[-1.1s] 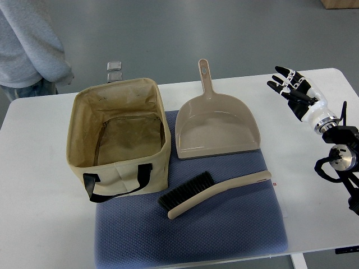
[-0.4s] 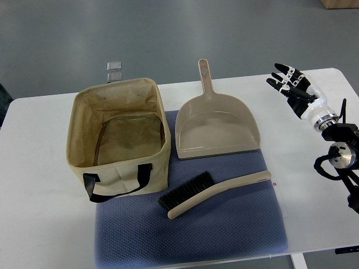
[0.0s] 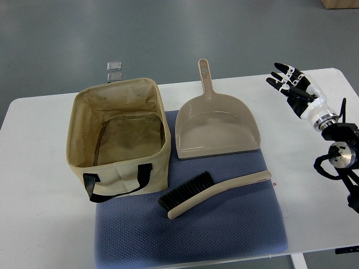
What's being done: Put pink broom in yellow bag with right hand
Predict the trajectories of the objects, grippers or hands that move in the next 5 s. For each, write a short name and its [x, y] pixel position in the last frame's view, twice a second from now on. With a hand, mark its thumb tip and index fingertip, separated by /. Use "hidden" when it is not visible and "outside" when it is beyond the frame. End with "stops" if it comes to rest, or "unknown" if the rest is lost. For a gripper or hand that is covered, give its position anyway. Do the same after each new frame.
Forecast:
pink hand broom with black bristles: [210, 192] [210, 192] [210, 192] [210, 192] [210, 192] [210, 192] [208, 192] [206, 191] [209, 177] [229, 110] [189, 56]
right robot hand: [281, 90]/[266, 80] [284, 88]/[269, 77] [283, 78]/[277, 62] [270, 87]/[272, 66] [256, 132]/[247, 114] [242, 178]/[222, 161] [238, 183]/[219, 170] [236, 179]/[221, 169] [239, 162]/[227, 155] [263, 96]/[251, 88] [225, 36]/[212, 28]

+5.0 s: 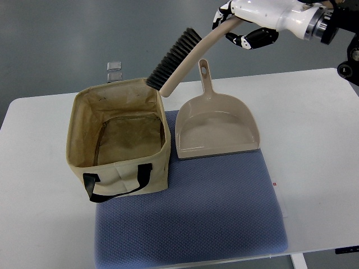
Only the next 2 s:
pink hand broom with black bristles: [190, 55] [154, 94] [125, 127] [129, 134] [128, 134]
right robot hand: [226, 36]/[213, 28] [193, 61]/[175, 45] [175, 74]/[155, 50] [238, 41]/[230, 12] [307, 44]/[292, 32]

